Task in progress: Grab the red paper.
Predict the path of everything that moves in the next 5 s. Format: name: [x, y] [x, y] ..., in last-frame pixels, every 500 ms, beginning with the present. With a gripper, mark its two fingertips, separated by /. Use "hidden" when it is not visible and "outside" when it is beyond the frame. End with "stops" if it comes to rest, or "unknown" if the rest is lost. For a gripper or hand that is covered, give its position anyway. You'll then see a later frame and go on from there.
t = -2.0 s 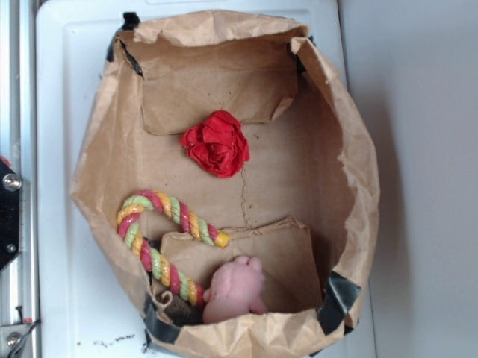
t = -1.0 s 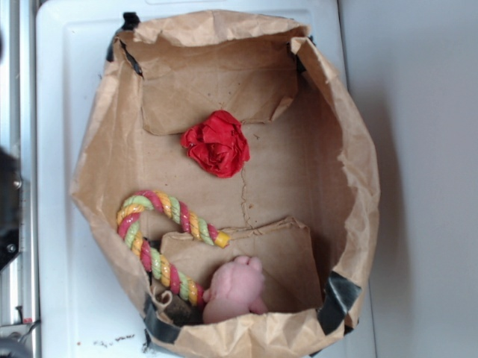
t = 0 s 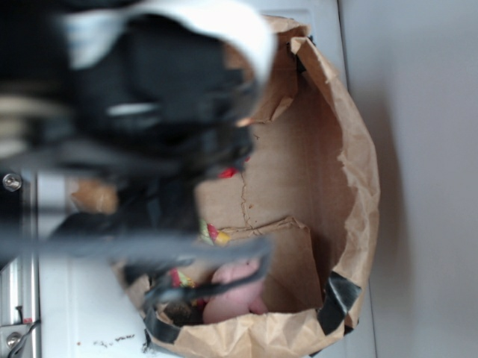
crumpled red paper: [216, 144] [216, 144] [216, 144] [216, 144] [216, 144] [216, 144] [213, 140] hidden [199, 141] stops
black robot gripper: [164, 220]/[172, 123] [225, 206]/[230, 117] [239, 201]/[243, 116] [240, 200]/[244, 116] [240, 198]/[245, 116] [240, 196]/[244, 116] [227, 177]/[238, 108] [214, 176]/[230, 108] [199, 179]/[220, 108] [195, 185]/[217, 108] [203, 186]/[221, 108]

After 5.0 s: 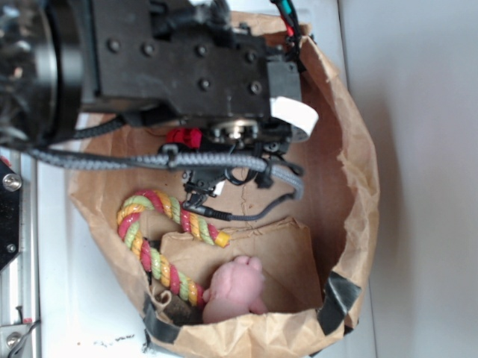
black robot gripper: [203, 186]/[221, 108] [207, 188]/[223, 112] [207, 190]/[222, 119] [207, 190]/[222, 119] [202, 192]/[216, 127] [203, 188]/[214, 132] [203, 183]/[213, 138] [204, 170]/[210, 149] [201, 166]/[205, 151] [210, 161]/[213, 146] [221, 159]/[224, 143]

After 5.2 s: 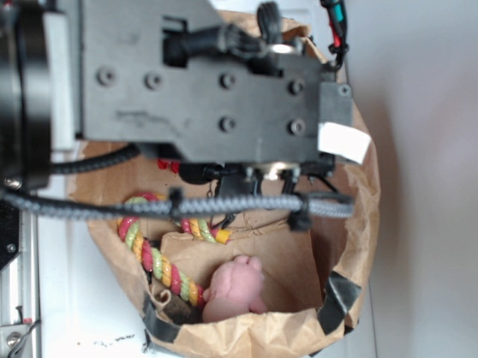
black robot gripper: [226, 159]/[229, 142] [220, 186]/[224, 147] [213, 213]/[219, 153] [202, 208]/[213, 142] [190, 204]/[208, 132] [178, 195]/[201, 118] [172, 180]/[195, 104] [178, 179]/[197, 104] [184, 181]/[199, 105] [195, 179]/[204, 104] [195, 179]/[204, 104]

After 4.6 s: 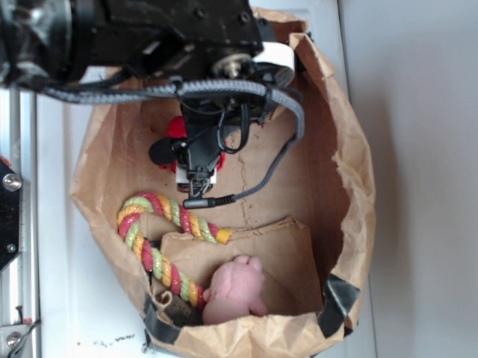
crumpled red paper: [192, 145] [192, 145] [192, 145] [192, 145] [189, 145] [179, 147] [165, 150] [156, 152] stops
black robot gripper: [195, 179]/[204, 104] [196, 180]/[205, 106] [203, 187]/[211, 111] [208, 194]/[216, 118] [205, 195]/[214, 122] [200, 192]/[209, 128] [196, 187]/[205, 135] [195, 175]/[201, 147] [194, 172]/[198, 153] [190, 161]/[194, 144] [186, 155]/[192, 128]

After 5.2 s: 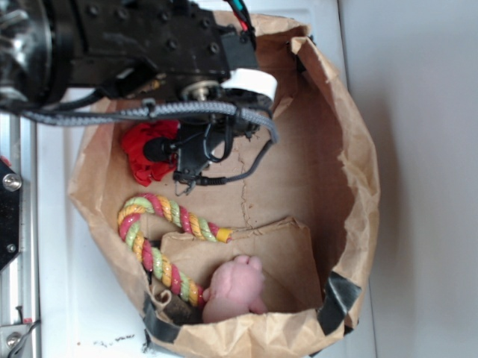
black robot gripper: [187, 160]/[193, 123] [184, 176]/[181, 123] [181, 193]/[170, 123] [180, 203]/[168, 124] [177, 206]/[169, 126] [170, 204]/[162, 125] [163, 194]/[155, 116] [169, 189]/[152, 119] [167, 170]/[153, 125] [167, 167]/[153, 127] [172, 169]/[159, 129]

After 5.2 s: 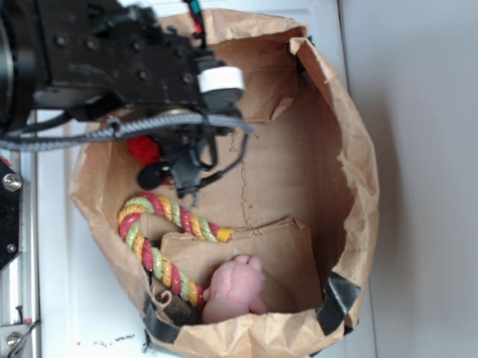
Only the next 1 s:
crumpled red paper: [160, 151] [224, 186] hidden
black robot gripper: [175, 170]/[162, 131] [238, 207]/[226, 164] [267, 235]/[255, 188]

